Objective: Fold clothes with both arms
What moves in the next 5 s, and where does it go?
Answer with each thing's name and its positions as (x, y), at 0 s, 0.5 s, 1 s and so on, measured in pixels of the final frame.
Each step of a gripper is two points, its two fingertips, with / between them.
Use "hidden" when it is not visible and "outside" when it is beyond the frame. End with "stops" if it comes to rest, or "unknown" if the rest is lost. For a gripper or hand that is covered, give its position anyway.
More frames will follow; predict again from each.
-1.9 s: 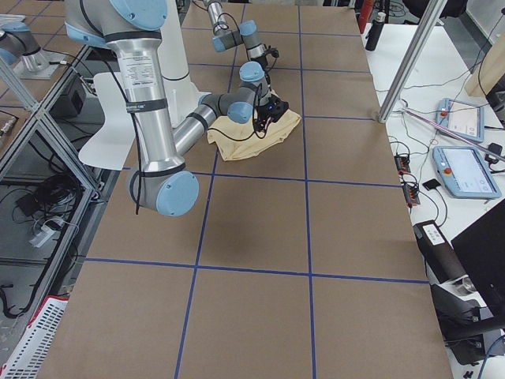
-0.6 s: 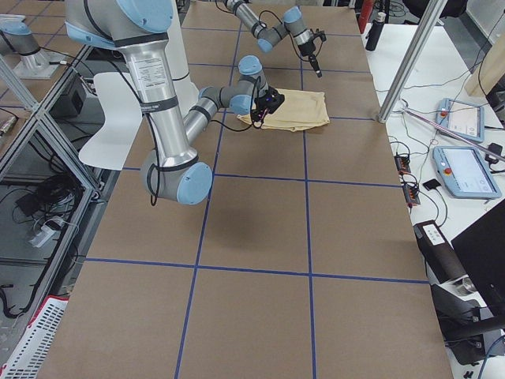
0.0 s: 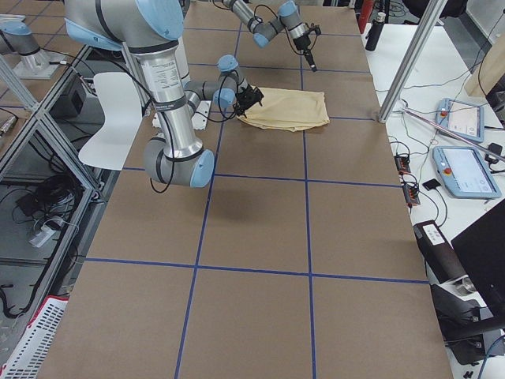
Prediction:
robot's left gripper: (315, 70)/(315, 72) (315, 70)/(315, 72) (314, 70)/(315, 72) (314, 71)/(315, 73) (314, 71)/(315, 73) (314, 71)/(315, 73) (312, 70)/(313, 71) (289, 72)/(291, 72) (257, 84)/(260, 84) (243, 89)/(246, 90) (241, 89)/(245, 90)
robot's right gripper: (261, 106)/(247, 117) (253, 110)/(239, 120) (252, 111)/(237, 120) (250, 113)/(236, 122) (249, 115)/(237, 122) (244, 118)/(243, 118) (243, 116)/(243, 117) (239, 118)/(239, 118) stops

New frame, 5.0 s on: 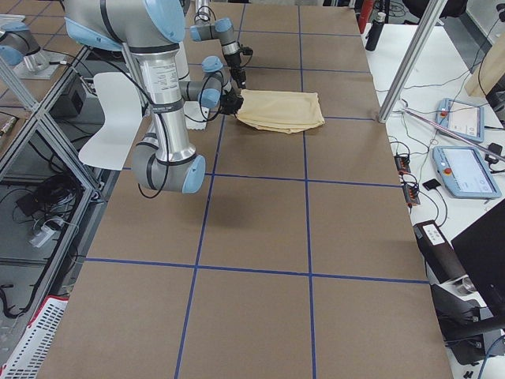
pale yellow garment: (280, 111) (280, 111) (280, 111) (281, 111) (282, 110) (282, 110) (288, 111) (294, 111) (296, 112) stops
robot's left gripper: (241, 89)/(244, 90) (240, 90)/(243, 91) (241, 91)/(242, 91) (241, 86)/(241, 86) (239, 77)/(239, 77) (267, 72)/(267, 72) (294, 72)/(294, 72) (308, 80)/(308, 80) (319, 78)/(321, 79) (320, 70)/(323, 72) (318, 45)/(317, 48)
robot's right gripper: (237, 117)/(237, 117) (237, 117)/(237, 117) (237, 116)/(237, 117) (237, 116)/(237, 116) (237, 107)/(236, 108) (262, 105)/(261, 105) (290, 111)/(290, 112) (308, 118)/(308, 118) (335, 117)/(331, 121) (352, 117)/(340, 130) (352, 156)/(346, 174)

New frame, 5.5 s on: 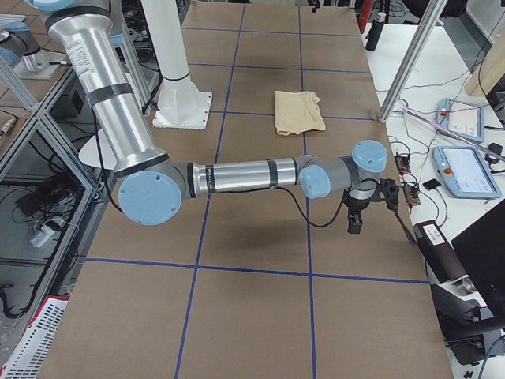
robot's left gripper: (318, 10)/(315, 14) outside outside outside outside stops
robot's right gripper: (348, 205)/(350, 229) (319, 226)/(322, 253) (302, 226)/(303, 253) (296, 221)/(297, 248) (285, 224)/(286, 251) stops

